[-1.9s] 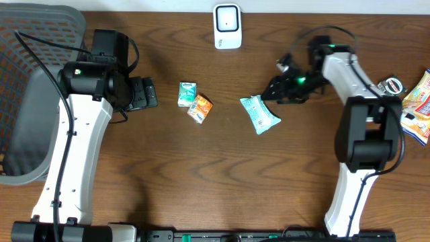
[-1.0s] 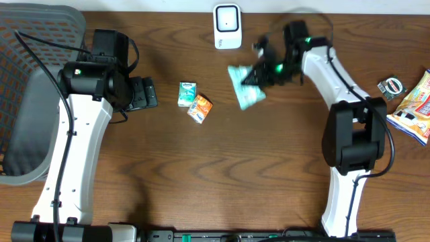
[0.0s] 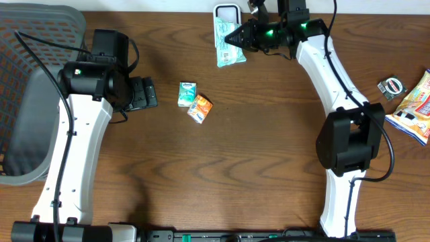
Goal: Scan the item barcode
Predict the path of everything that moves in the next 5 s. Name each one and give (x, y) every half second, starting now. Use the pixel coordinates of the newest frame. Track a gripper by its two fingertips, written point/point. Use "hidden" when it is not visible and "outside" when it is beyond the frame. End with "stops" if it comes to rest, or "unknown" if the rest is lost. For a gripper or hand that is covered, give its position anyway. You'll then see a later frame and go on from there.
mint green wipes packet: (229, 43) (233, 45) (259, 63) (271, 84) hidden (272, 97) (269, 94) (263, 89) (263, 89) (257, 75) (233, 16)
robot's right gripper: (227, 39)/(227, 39) (232, 41)/(232, 41) (262, 58)/(262, 58) (284, 87)/(288, 86) (239, 99)/(255, 92) (256, 81)/(277, 75) (271, 94)/(271, 94) (242, 28)/(242, 28) (251, 78)/(270, 73) (260, 87)/(260, 87) (235, 11)/(235, 11)

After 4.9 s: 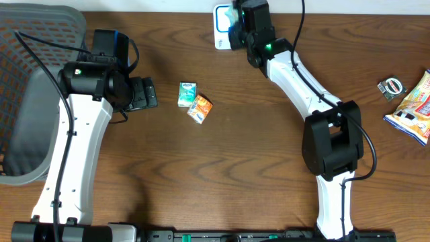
mint green wipes packet: (234, 17) (226, 12) (237, 12) hidden (371, 79) stops
orange tissue pack: (200, 108) (200, 108) (200, 108) (200, 108) (200, 108) (200, 108) (200, 108) (200, 108) (207, 106) (224, 96) (226, 113)
robot's right gripper: (237, 23)/(237, 23) (229, 8)/(229, 8) (229, 11)/(229, 11) (327, 28)/(327, 28) (360, 62)/(392, 73) (270, 60)/(290, 66) (200, 98)/(216, 95) (188, 105)/(207, 105) (207, 112)/(211, 112) (229, 90)/(229, 90) (225, 116)/(225, 116)

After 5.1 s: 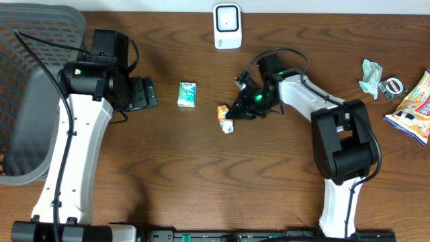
orange tissue pack: (226, 118) (238, 115) (238, 115) (234, 116) (249, 93) (254, 112) (255, 116) (252, 115) (248, 114) (236, 111) (252, 120)
robot's right gripper: (229, 116)/(229, 116) (258, 104)/(268, 106) (235, 111)/(247, 110) (238, 113)/(238, 113) (253, 92)/(253, 92) (263, 114)/(272, 116) (244, 114)/(256, 110) (245, 120)/(254, 115) (243, 116)/(243, 116) (237, 113)/(237, 113) (273, 108)/(276, 109)

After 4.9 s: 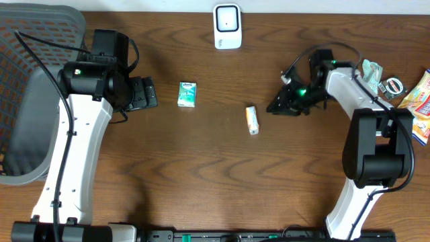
orange tissue pack: (252, 120) (253, 120) (253, 120) (264, 120) (267, 121) (263, 115) (253, 96) (248, 90) (248, 54) (236, 27) hidden
robot's right gripper: (268, 110)/(272, 111) (259, 102)/(259, 102) (242, 116)/(242, 116) (264, 109)/(265, 109) (269, 113)/(281, 113) (263, 123)/(263, 123) (252, 95)/(252, 95) (250, 94)/(250, 94) (250, 75)/(250, 75) (245, 3)/(245, 3) (235, 3)/(235, 3)

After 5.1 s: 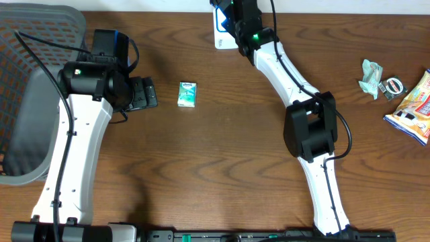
teal tissue pack: (187, 94) (187, 94) (187, 94) (187, 94) (187, 94) (187, 94) (191, 96) (200, 101) (206, 104) stops
robot's right gripper: (236, 6)/(236, 6) (237, 14)/(237, 14) outside (380, 51)/(390, 52) (330, 53)/(352, 63) (221, 73)/(238, 73) (183, 91)/(199, 91) (201, 101)/(201, 101) (235, 90)/(236, 90) (204, 96)/(215, 90) (205, 102)/(211, 99)

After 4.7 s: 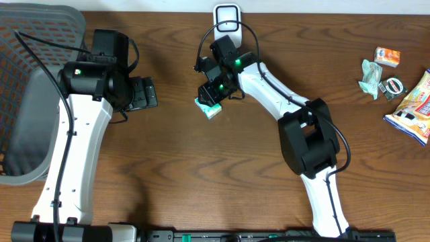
teal tissue pack: (208, 105) (208, 106) (217, 98) (255, 61) (251, 61) hidden hidden hidden hidden hidden (411, 89)
robot's right gripper: (200, 100)/(211, 93) (206, 106)/(209, 104) (219, 88)/(219, 88) (261, 55)/(261, 55) (248, 66)/(248, 66) (247, 33)/(247, 33) outside (232, 10)/(232, 10) outside (397, 49)/(404, 49) (373, 65)/(405, 74)

